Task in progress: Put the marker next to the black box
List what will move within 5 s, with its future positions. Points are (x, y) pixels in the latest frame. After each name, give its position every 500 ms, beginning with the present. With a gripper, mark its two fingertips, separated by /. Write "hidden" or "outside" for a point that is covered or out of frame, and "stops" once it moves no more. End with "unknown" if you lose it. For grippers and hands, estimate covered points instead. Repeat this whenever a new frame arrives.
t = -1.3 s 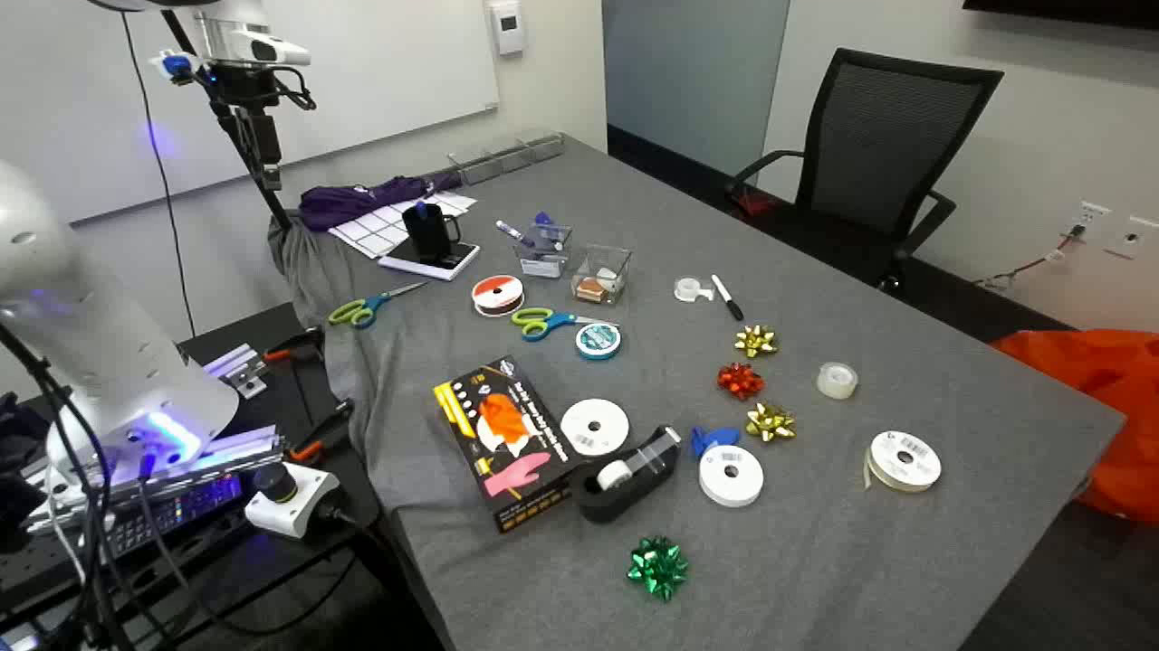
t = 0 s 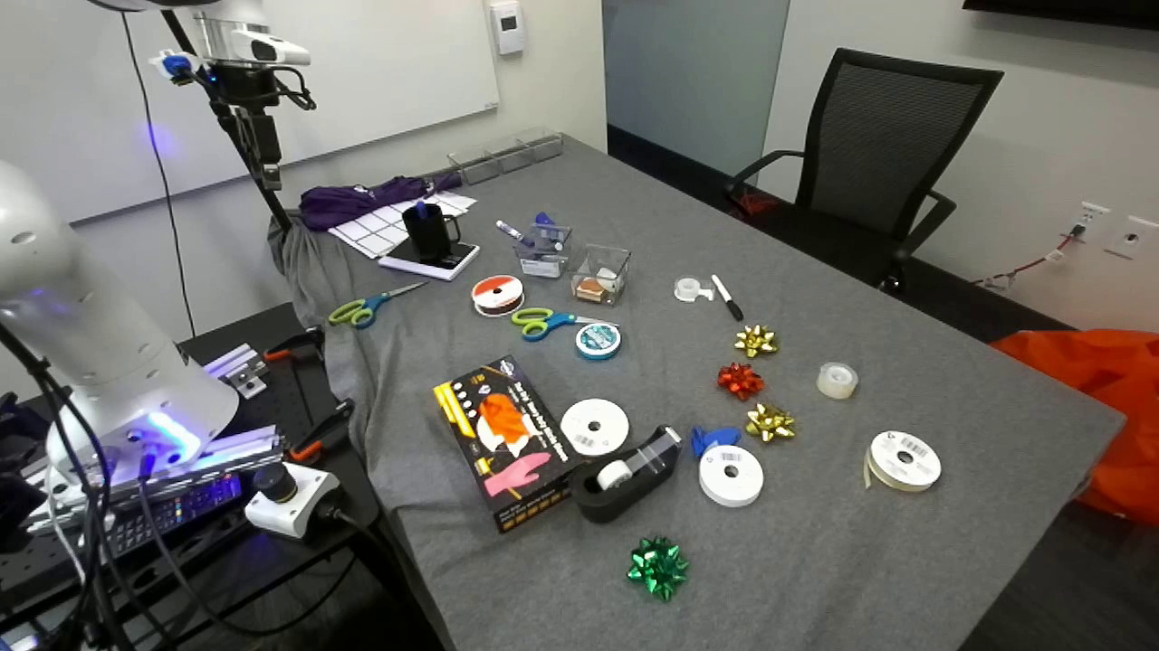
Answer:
gripper: (278, 186)/(265, 177) (320, 171)/(317, 155) (389, 164)/(402, 142) (447, 166)/(473, 144) (461, 164)/(489, 143) (473, 184)/(505, 165) (510, 210)/(531, 200) (531, 229)/(551, 221) (542, 245)/(557, 239) (548, 252)/(557, 248) (552, 252)/(558, 249)

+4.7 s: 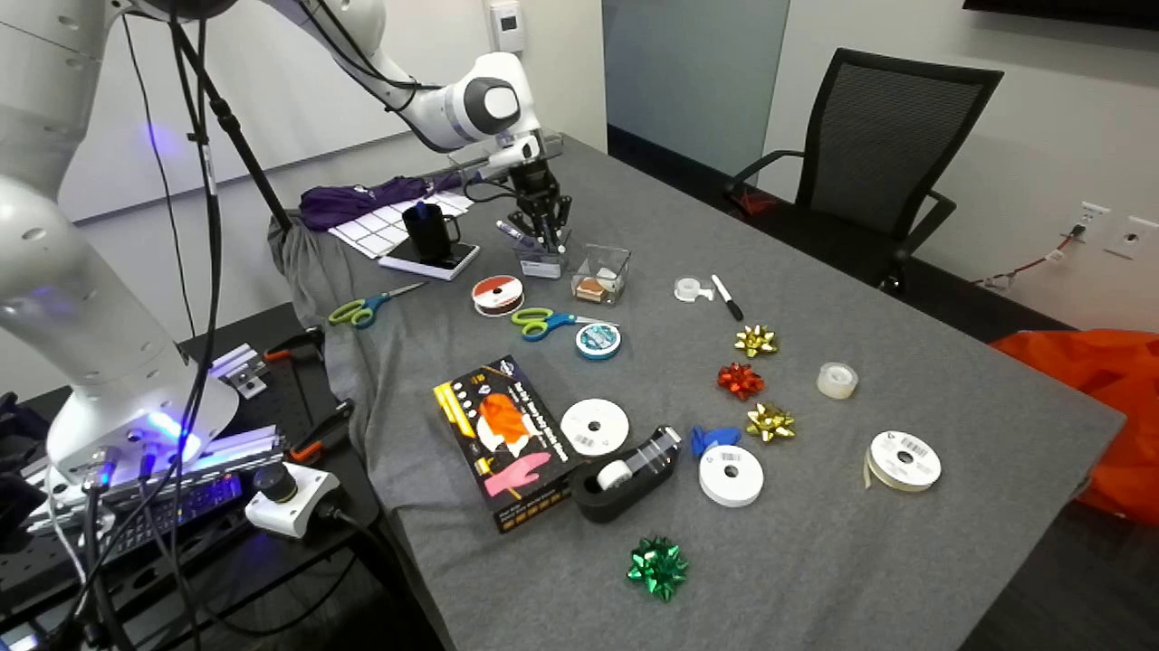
blue-capped marker: (540, 253) (540, 253) (539, 250) (534, 241) (522, 232) (510, 223) (497, 256) (484, 292) (485, 311) (499, 354) (505, 368)
gripper: (550, 252)/(557, 249) (552, 253)/(558, 250) (551, 251)/(558, 249) (547, 232)/(554, 229) (536, 205)/(543, 202) (511, 220)/(517, 218) (494, 253)/(500, 250) (495, 288)/(500, 286) (498, 302)/(502, 300) (496, 314)/(502, 311) (489, 314)/(506, 306)

